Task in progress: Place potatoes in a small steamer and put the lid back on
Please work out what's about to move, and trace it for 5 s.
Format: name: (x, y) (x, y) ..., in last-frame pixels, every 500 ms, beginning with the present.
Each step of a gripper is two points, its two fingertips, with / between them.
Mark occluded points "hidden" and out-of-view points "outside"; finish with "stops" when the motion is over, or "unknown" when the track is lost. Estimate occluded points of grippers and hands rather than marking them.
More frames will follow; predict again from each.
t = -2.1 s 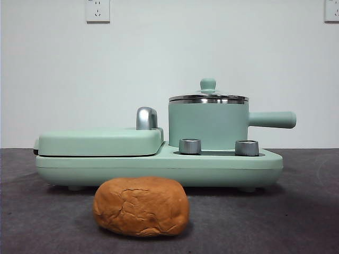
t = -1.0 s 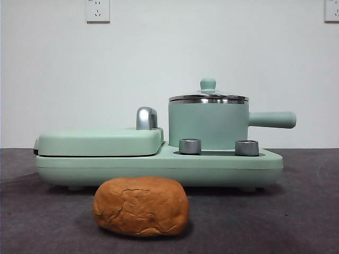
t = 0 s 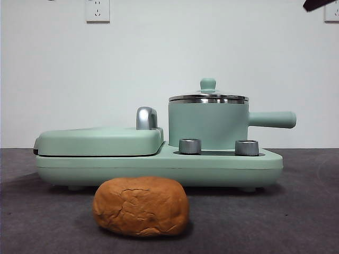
left gripper: outside (76, 13)/(84, 8) (78, 10)/(89, 6) (102, 14)/(118, 8) (142, 42)/(158, 38) (176, 57)/(193, 53) (197, 71)/(214, 68) (202, 82)/(218, 80) (203, 84)/(219, 82) (203, 87)/(219, 84) (205, 88)/(217, 86)
right gripper: (304, 7)/(308, 11) (299, 17)/(303, 20) (304, 23)/(315, 22) (302, 23)/(316, 22) (299, 20)/(316, 20) stops

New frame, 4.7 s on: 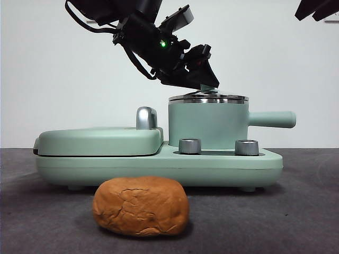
glass lid with green knob: (209, 94) (209, 94) (208, 92) (207, 88) (198, 56) (163, 35) (123, 26) (85, 18) (77, 12) stops
left gripper: (203, 88)/(219, 86) (205, 87)/(216, 86) (205, 85)/(216, 84) (204, 81)/(215, 79) (195, 44)/(206, 41) (160, 19)/(172, 16) (120, 8)/(134, 6) (83, 0)/(100, 0) outside outside outside
right gripper: (297, 19)/(315, 20) (297, 19)/(315, 20) (297, 19)/(315, 20) (297, 19)/(315, 20) (297, 19)/(315, 20) (290, 14)/(307, 17) (267, 8)/(282, 17) (235, 10)/(248, 24) (181, 86)/(196, 93) (144, 155)/(160, 149) (134, 184)/(152, 176)

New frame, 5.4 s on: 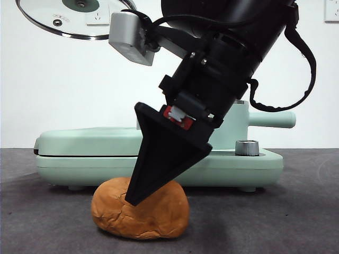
brown potato: (140, 208) (155, 177) (189, 113) (235, 28) (221, 44) (203, 85) (203, 108) (201, 106) hidden hidden hidden
glass lid with green knob: (76, 11) (76, 11) (76, 11) (76, 11) (76, 11) (76, 11) (76, 11) (76, 11) (76, 12) (77, 15) (89, 15)
right gripper: (130, 203)/(148, 193) (148, 178)/(167, 169) (183, 114)/(205, 110) (226, 25)/(251, 28) (213, 44)/(238, 42) (196, 85)/(217, 83) (197, 109)/(217, 107) (198, 87)/(220, 85) (222, 0)/(246, 4) outside outside

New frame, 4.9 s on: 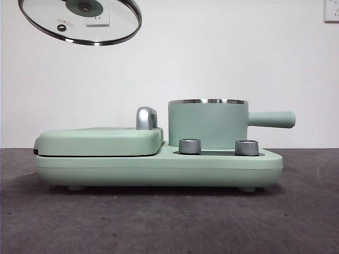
glass lid with green knob: (80, 15) (126, 17) (163, 47) (191, 66) (201, 79) (205, 85) (206, 90) (208, 93) stops
left gripper: outside (123, 1)/(137, 1) (159, 32)/(172, 28) (186, 55)/(197, 52) (197, 70)/(208, 67) (201, 77)/(212, 74) (202, 82)/(213, 80) (204, 87)/(216, 86) (204, 87)/(216, 86) (197, 83)/(214, 79) (169, 57)/(187, 47)

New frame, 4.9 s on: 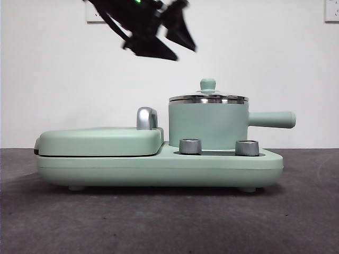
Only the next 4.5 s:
left gripper: (177, 59)/(195, 50) (138, 47)/(156, 34) (93, 48)/(114, 34) (33, 67)/(56, 50) (10, 56)/(21, 48) (0, 48)/(5, 44) outside outside outside outside

